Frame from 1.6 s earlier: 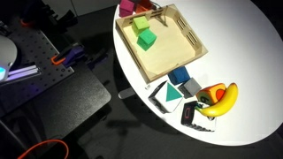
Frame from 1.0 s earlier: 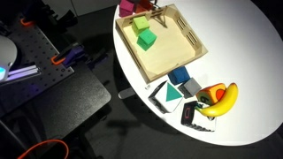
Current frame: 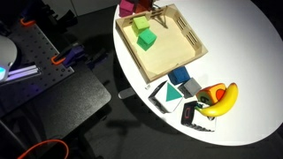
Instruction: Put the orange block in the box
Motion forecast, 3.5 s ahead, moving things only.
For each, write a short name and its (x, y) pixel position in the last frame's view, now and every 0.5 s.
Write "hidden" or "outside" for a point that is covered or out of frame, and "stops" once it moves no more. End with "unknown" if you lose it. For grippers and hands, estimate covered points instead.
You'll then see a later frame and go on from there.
orange block: (143, 6) (148, 4) (152, 1) (155, 7) (156, 19) (157, 28) stops

